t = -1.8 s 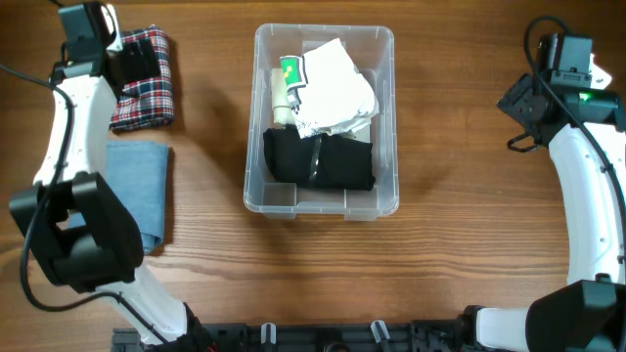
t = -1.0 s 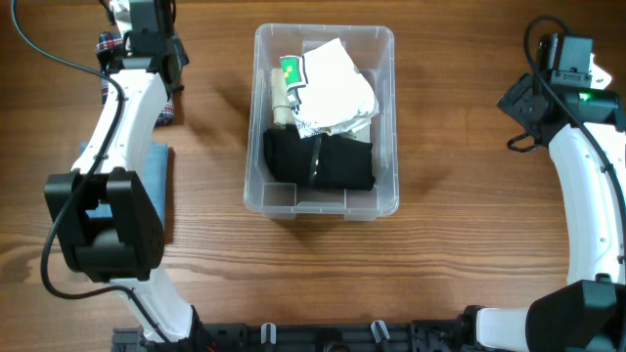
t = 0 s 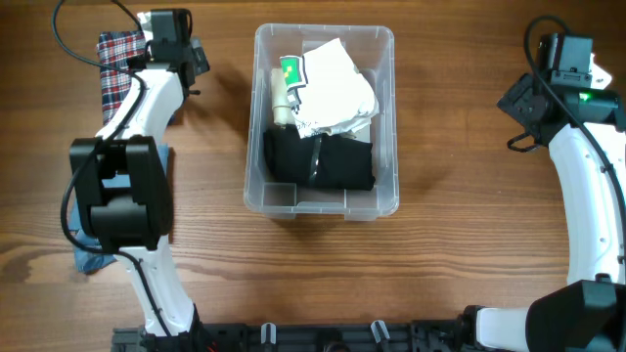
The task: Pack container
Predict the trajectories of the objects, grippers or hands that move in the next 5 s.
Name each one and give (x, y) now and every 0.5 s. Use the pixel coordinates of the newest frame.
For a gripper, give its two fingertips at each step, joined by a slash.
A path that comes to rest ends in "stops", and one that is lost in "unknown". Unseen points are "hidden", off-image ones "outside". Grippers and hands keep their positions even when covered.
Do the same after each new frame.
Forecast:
folded plaid cloth: (136, 79) (136, 79) (135, 79) (129, 79) (127, 79) (130, 78) (153, 68) (223, 38) (302, 74) (350, 128) (347, 153)
robot's left gripper: (144, 67)/(188, 55) (141, 78)/(184, 67) (128, 90)/(170, 79) (117, 95)/(159, 83) (126, 92)/(150, 85) (132, 90)/(141, 87) (148, 74)/(158, 72) (218, 64)/(229, 63) (290, 86)/(300, 90) (316, 134)/(324, 141) (327, 145)/(333, 153)

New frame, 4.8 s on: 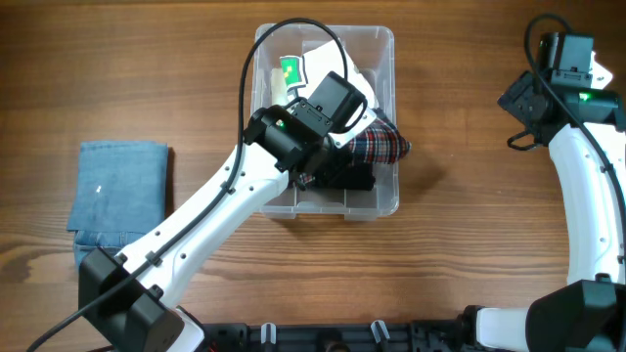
folded plaid cloth: (350, 150) (343, 158) (336, 166) (335, 167) (335, 167) (325, 174) (321, 177) (320, 177) stops
robot's left gripper: (324, 145)/(331, 153) (326, 147)/(335, 160) (306, 124)/(337, 163) (340, 147)/(354, 163) (349, 164)/(353, 166) (347, 186)/(347, 186) (334, 188)/(337, 189) (349, 169)/(349, 169) (355, 185)/(356, 185) (351, 189)/(351, 189) (346, 165)/(356, 170)

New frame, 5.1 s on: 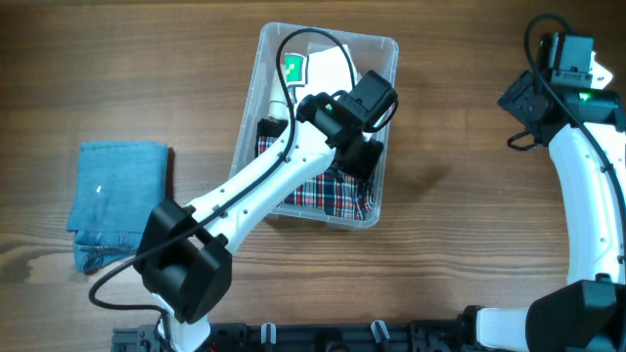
folded plaid cloth: (316, 178) (316, 178) (316, 178) (315, 178) (316, 177) (321, 176) (332, 172) stops
clear plastic bin: (315, 125) (315, 125) (315, 125) (314, 125) (315, 125) (317, 124) (328, 122) stops
robot's left gripper: (351, 160)/(361, 164) (353, 161)/(363, 166) (344, 158)/(354, 163) (319, 163)/(329, 166) (309, 187)/(319, 190) (314, 186)/(327, 188) (340, 182)/(358, 182) (323, 167)/(365, 169) (202, 135)/(253, 115) (109, 167)/(162, 138) (103, 171)/(157, 146)

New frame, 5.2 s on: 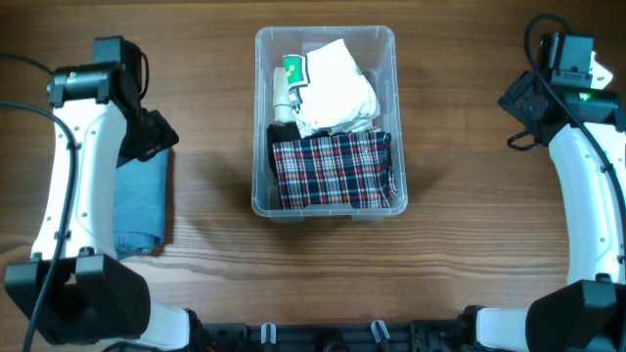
folded blue jeans: (119, 202) (119, 202) (119, 202) (119, 202) (119, 202) (120, 200) (125, 186) (130, 161) (135, 154) (140, 152) (146, 151)
robot's left gripper: (106, 173)/(159, 149) (137, 188)/(151, 182) (135, 197)/(135, 197) (145, 209)/(145, 209) (125, 209)/(125, 209) (136, 216)/(136, 216) (151, 187)/(151, 187) (155, 160)/(155, 160) (162, 146)/(162, 146) (179, 143)/(179, 143) (177, 146)/(190, 140)

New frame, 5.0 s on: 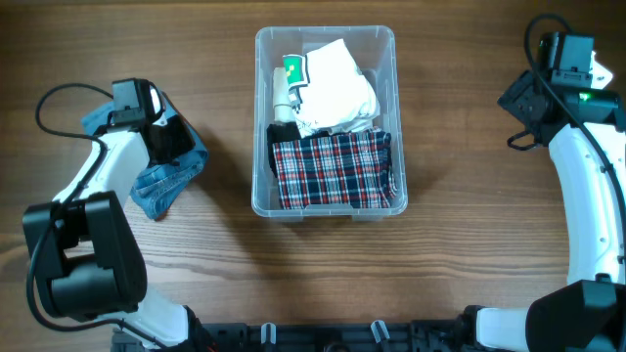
robot's left gripper: (177, 146)/(190, 140) (160, 143)/(200, 125) (150, 133)/(193, 116) (167, 128)/(215, 119) (168, 138)/(218, 125) (170, 125)/(197, 111) (169, 125)/(169, 125) (173, 133)/(173, 133) (173, 137)/(173, 137) (164, 148)/(164, 148) (164, 148)/(164, 148)

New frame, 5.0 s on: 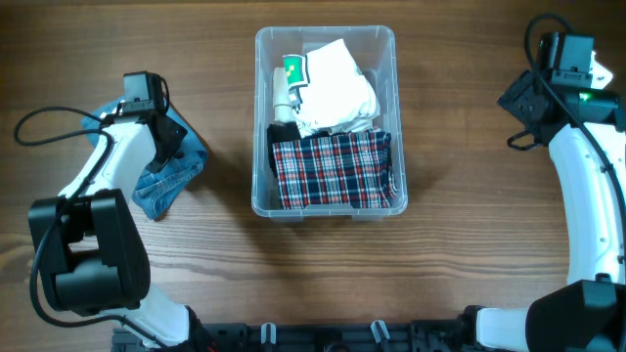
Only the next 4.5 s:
folded blue jeans: (146, 151) (146, 151) (146, 152) (145, 155) (144, 157) (144, 157) (144, 157) (143, 157) (138, 154) (130, 151)
robot's left gripper: (164, 148)/(164, 148) (164, 151)/(164, 151) (166, 164)/(166, 164) (140, 181)/(140, 181) (116, 171)/(116, 171) (128, 172)/(128, 172) (152, 183)/(152, 183) (162, 194)/(162, 194) (134, 199)/(136, 197) (111, 197)/(114, 194)

